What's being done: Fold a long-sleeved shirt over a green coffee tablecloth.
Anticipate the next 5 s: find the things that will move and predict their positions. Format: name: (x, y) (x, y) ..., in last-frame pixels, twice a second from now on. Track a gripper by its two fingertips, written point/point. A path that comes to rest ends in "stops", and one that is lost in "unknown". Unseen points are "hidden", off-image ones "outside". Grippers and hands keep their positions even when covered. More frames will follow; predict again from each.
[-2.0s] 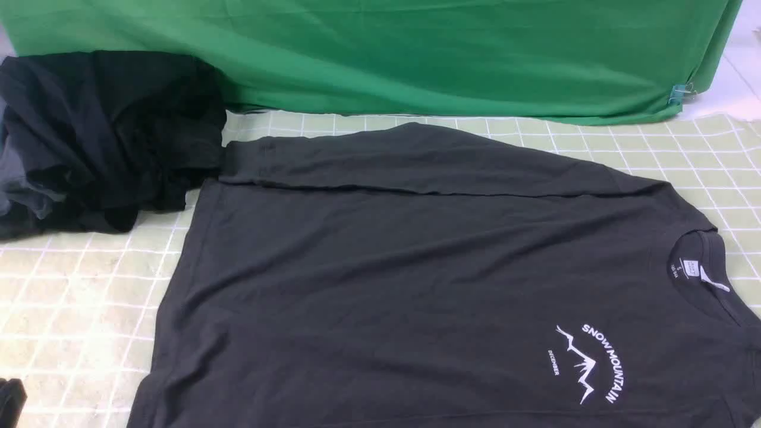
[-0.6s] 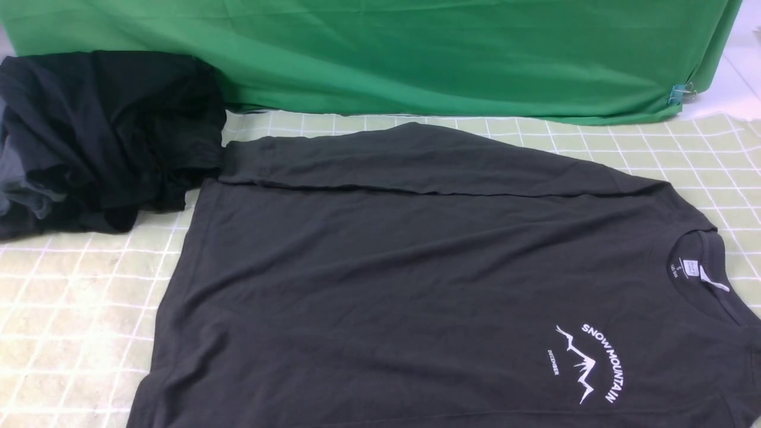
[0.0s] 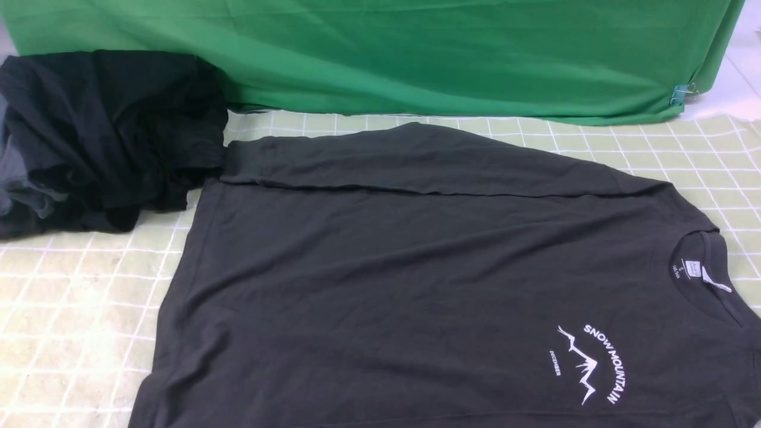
robot's left gripper: outside (122, 425)/(122, 425) outside outside (197, 368)/(198, 368) (199, 157)/(200, 157) (206, 198)/(208, 198) (207, 197)/(208, 197) (202, 218)/(203, 218) (199, 223)/(201, 223) (186, 227)/(198, 229)
robot's right gripper: outside outside (727, 347)/(728, 346) (726, 346)/(727, 345) (725, 340)/(727, 340) (714, 372)/(718, 370) (550, 419)/(570, 400) (506, 427)/(533, 403) outside outside outside

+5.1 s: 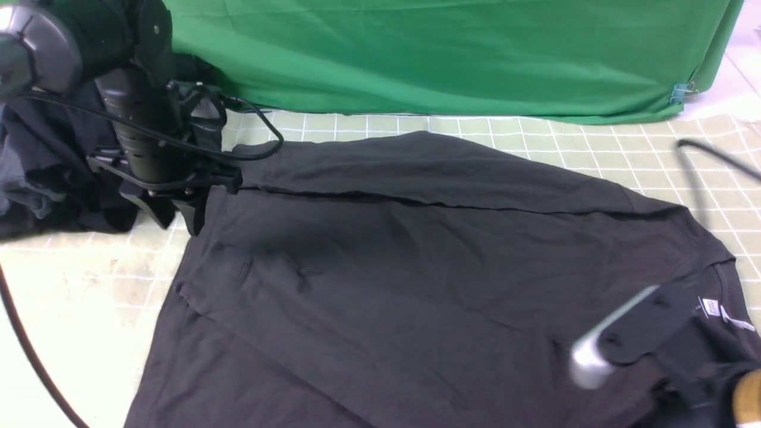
dark grey long-sleeved shirt: (438, 302) (438, 302) (438, 302) (438, 302) (438, 305) (436, 311) (433, 314) stops
robot's left gripper: (171, 223)/(196, 227) (174, 137)/(218, 133) (230, 181)/(263, 172) (249, 184)/(266, 178) (260, 160)/(263, 159) (207, 213)/(211, 213) (198, 307)/(203, 306) (150, 362)/(199, 358) outside outside outside
robot's right gripper: outside outside/(681, 413) (637, 421)/(668, 401) (637, 421)/(668, 401) (637, 421)/(668, 401) (634, 418)/(665, 398) (621, 404)/(651, 384) (620, 403)/(651, 384) (620, 403)/(651, 384) outside outside

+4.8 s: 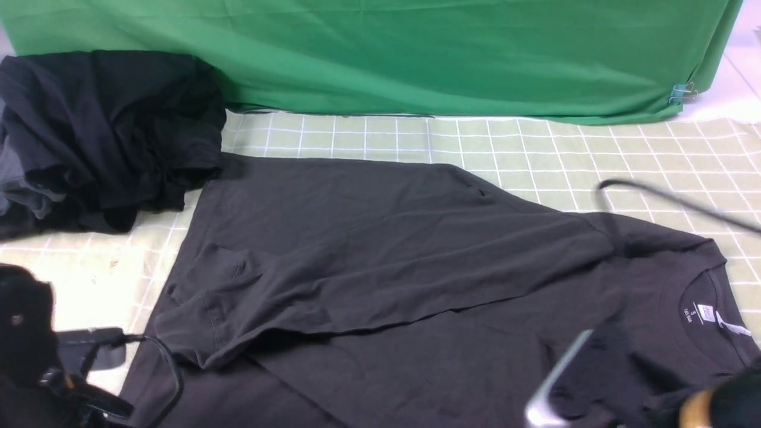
dark grey long-sleeved shirt: (430, 316) (426, 318) (420, 303) (426, 273) (436, 258) stops
robot's left gripper: outside outside outside (134, 191)/(138, 191) (201, 162)/(203, 161) (188, 146)/(216, 143) (213, 133)/(215, 133) (237, 277)/(237, 277) (233, 284)/(233, 285) (233, 285)/(233, 285) (213, 163)/(213, 163)
robot's right gripper: outside outside outside (576, 225)/(579, 223) (519, 177)/(521, 175) (493, 179)/(514, 167) (661, 136)/(661, 136) (680, 258)/(715, 253) (677, 267)/(678, 267) (687, 230)/(687, 230) (683, 203)/(715, 201)

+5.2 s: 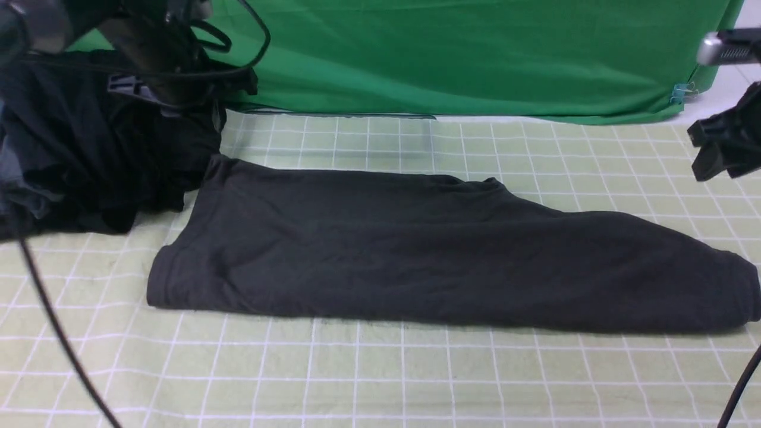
dark grey long-sleeved shirt: (435, 253) (435, 253) (429, 248) (428, 248) (426, 248) (426, 248) (426, 250) (493, 252) (437, 246) (396, 248) (394, 251)
robot's left gripper: (216, 124)/(217, 124) (203, 160)/(234, 163) (200, 150)/(202, 150) (185, 140)/(198, 143) (190, 93)/(199, 94) (190, 272)/(190, 273) (183, 270)/(183, 270) (117, 191)/(117, 191) (122, 191)/(123, 191) (147, 189)/(148, 189) (160, 188)/(160, 188)
robot's right gripper: (697, 174)/(726, 173) (684, 173)/(712, 172) (681, 173)/(708, 171) (678, 181)/(706, 178) (723, 239)/outside (687, 275)/(740, 280) (689, 291)/(705, 292) outside (557, 134)/(562, 135) (339, 186)/(345, 186) (296, 162)/(341, 161)

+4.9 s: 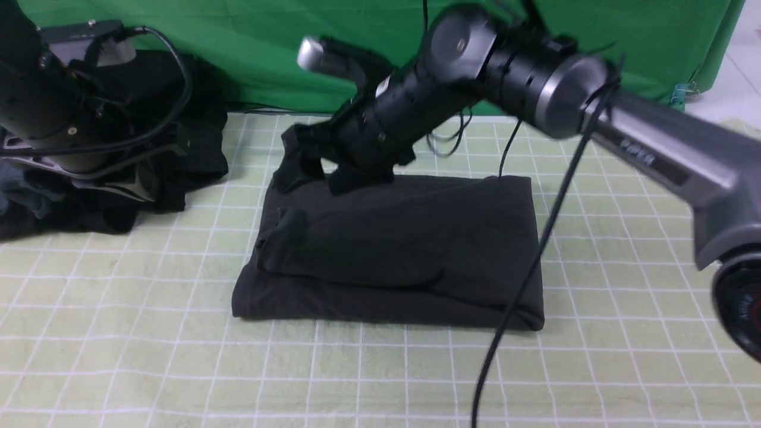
dark grey long-sleeved shirt: (394, 251) (394, 251) (394, 251) (376, 252) (367, 253) (357, 256) stops
robot's left gripper: (149, 189)/(149, 189) (235, 198)/(252, 196) (279, 248)/(288, 247) (249, 240)/(251, 240) (195, 259)/(235, 262) (185, 219)/(225, 219) (262, 234)/(262, 234) (242, 293)/(242, 293) (139, 96)/(139, 96) outside outside
robot's right gripper: (279, 183)/(325, 189) (504, 147)/(506, 146) (555, 217)/(556, 216) (543, 209)/(547, 208) (531, 230)/(535, 228) (524, 222)/(529, 220) (463, 272)/(464, 271) (477, 328)/(477, 328) outside outside outside

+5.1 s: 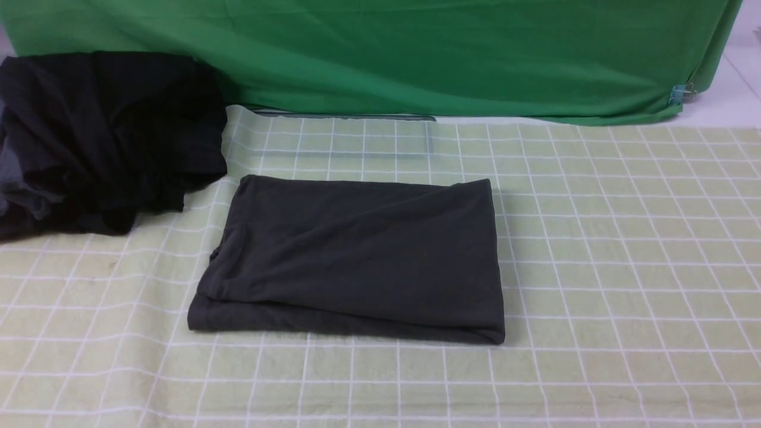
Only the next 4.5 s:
robot's left gripper: outside outside outside (15, 384)/(16, 384) stops

